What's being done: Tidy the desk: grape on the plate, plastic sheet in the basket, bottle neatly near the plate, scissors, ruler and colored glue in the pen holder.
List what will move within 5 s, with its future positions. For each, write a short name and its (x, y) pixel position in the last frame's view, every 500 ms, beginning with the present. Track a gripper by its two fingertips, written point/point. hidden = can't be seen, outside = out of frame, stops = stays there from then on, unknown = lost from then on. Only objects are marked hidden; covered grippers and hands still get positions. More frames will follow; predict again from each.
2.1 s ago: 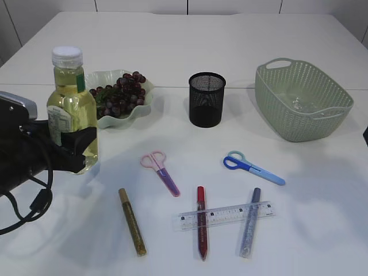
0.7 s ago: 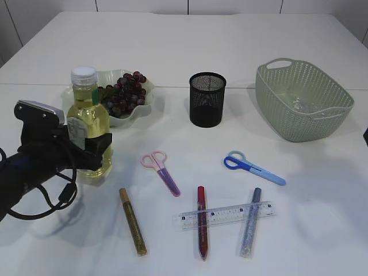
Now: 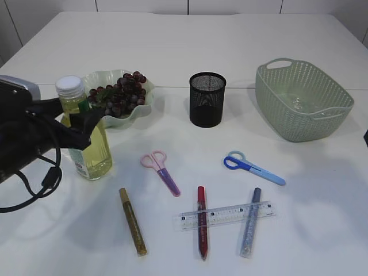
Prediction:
robot's left gripper: (78, 103)/(106, 112) (45, 57)/(78, 65) outside/(29, 114) outside outside outside outside outside stops
robot's right gripper: outside outside outside (335, 128)/(365, 128) (259, 124)/(280, 113) (252, 145)/(264, 131) (245, 156)/(256, 143) (241, 166)/(252, 153) (240, 173)/(250, 161) (240, 176)/(250, 164) (238, 176)/(248, 165)

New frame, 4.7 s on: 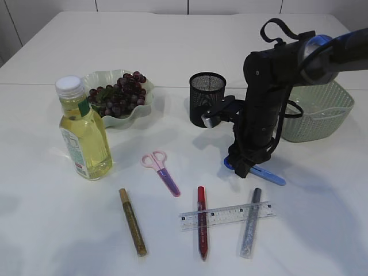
blue scissors: (251, 167) (247, 170) (246, 170) (244, 172) (240, 164) (229, 114) (211, 63) (201, 53) (200, 60) (209, 87) (211, 95)
robot's right gripper: (239, 176)/(249, 164) (239, 174)/(246, 166) (240, 173)/(245, 167) (237, 176)/(242, 170) (232, 167)/(239, 162) (226, 120)/(232, 119) (206, 56)/(211, 56) (196, 56)/(201, 54) (195, 52)/(200, 49) (194, 65)/(202, 59) (205, 44)/(217, 42)

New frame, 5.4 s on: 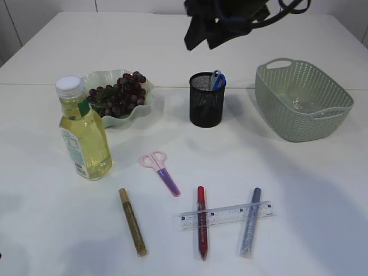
pink scissors: (161, 171) (161, 171) (161, 171) (161, 171) (161, 171) (161, 171) (161, 171) (161, 171) (162, 171) (158, 163) (149, 146)
robot's left gripper: outside outside/(3, 248) outside stops
robot's right gripper: (184, 52)/(203, 51) (159, 114)/(181, 110) (157, 127)/(177, 123) (150, 158)/(170, 151) (153, 172)/(172, 163) (155, 177)/(173, 168) (155, 177)/(173, 168) (156, 181)/(174, 172) (161, 178)/(170, 174) (162, 178)/(169, 174) (149, 156)/(157, 152)

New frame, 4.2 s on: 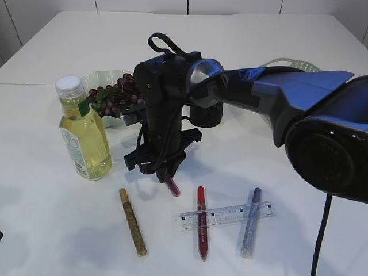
pink scissors: (162, 171) (153, 155) (145, 138) (169, 100) (208, 60) (213, 44) (200, 39) (199, 43) (199, 43) (200, 46) (202, 70)
robot's right gripper: (162, 178)/(169, 174) (159, 173)/(166, 170) (140, 143)/(148, 141) (168, 104)/(175, 103) (217, 59)/(224, 60) (215, 33)/(220, 35) (201, 46)/(204, 47) (201, 49)/(203, 48) (201, 50)/(204, 48) (202, 53)/(205, 51) (200, 58)/(203, 56)

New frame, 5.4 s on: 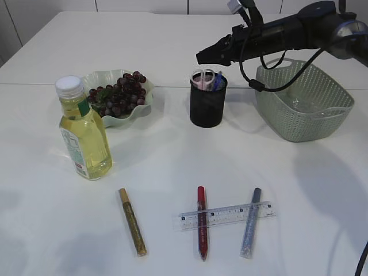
robot's right gripper: (200, 59)/(204, 56) (199, 53)/(203, 51) (243, 13)/(252, 15) outside (273, 33)/(288, 32) (263, 119)/(276, 114) (239, 173)/(245, 162) (246, 222)/(251, 206) (232, 217)/(234, 196) (233, 231)/(233, 208) (228, 222)/(225, 200)

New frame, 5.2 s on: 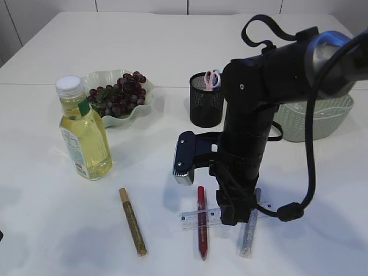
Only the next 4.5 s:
clear plastic ruler: (225, 216) (225, 216) (226, 216) (227, 217) (229, 217) (236, 183) (223, 94) (202, 47) (197, 48) (198, 73)
robot's right gripper: (229, 225)/(226, 203) (229, 227)/(226, 204) (229, 229)/(225, 207) (229, 233)/(225, 212) (228, 231)/(226, 214) (232, 197)/(232, 183) (214, 96)/(220, 89) (191, 44)/(199, 39) (188, 39)/(197, 35) (187, 50)/(196, 46)

